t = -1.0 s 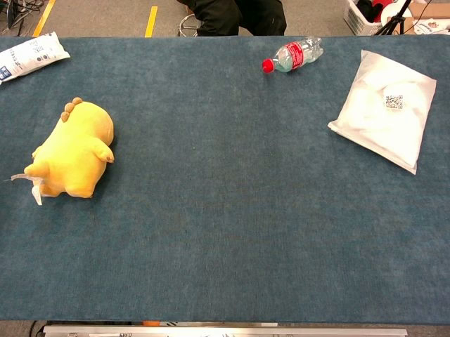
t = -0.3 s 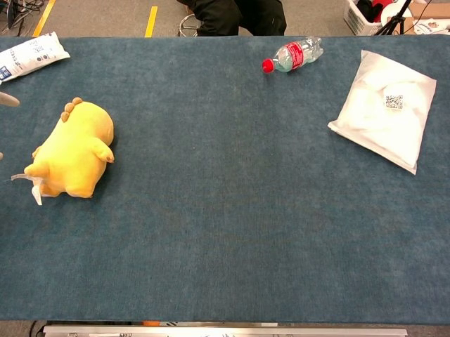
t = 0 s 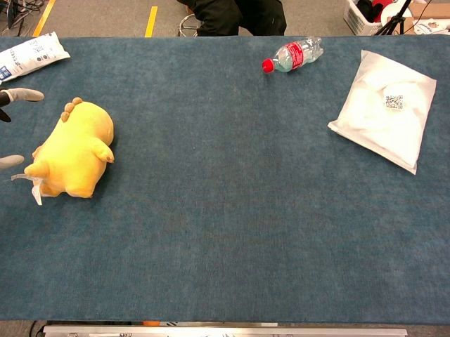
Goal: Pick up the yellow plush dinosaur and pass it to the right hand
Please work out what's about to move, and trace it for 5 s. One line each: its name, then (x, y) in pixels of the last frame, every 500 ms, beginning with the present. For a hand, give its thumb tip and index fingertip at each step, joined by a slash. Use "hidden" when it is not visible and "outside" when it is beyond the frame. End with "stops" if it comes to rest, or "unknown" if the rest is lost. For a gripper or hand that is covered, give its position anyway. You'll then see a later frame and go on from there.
yellow plush dinosaur: (75, 150) (78, 151) (75, 150) (73, 149) (67, 141) (58, 136) (60, 140) (74, 141) (74, 129) (96, 109) (133, 94)
left robot hand: (22, 159)/(42, 96) (60, 157)/(66, 93) (76, 153)/(75, 93) (75, 176)/(73, 111) (63, 170)/(64, 106) (37, 161)/(37, 97) (40, 178)/(38, 117) (57, 176)/(62, 117) (57, 160)/(59, 108) (74, 144)/(80, 85) (105, 133)/(117, 65)

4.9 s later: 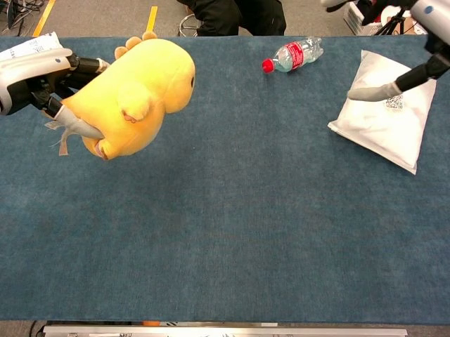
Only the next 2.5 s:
yellow plush dinosaur: (129, 97) (148, 84) (159, 88) (161, 90) (173, 82) (180, 78)
left robot hand: (102, 136)/(113, 69) (117, 124)/(131, 51) (123, 131)/(141, 55) (127, 133)/(148, 56) (116, 123)/(145, 54) (110, 117)/(143, 52)
right robot hand: (349, 95)/(323, 2) (270, 103)/(229, 8) (226, 99)/(180, 6) (212, 91)/(172, 25) (224, 85)/(189, 21) (231, 81)/(200, 19)

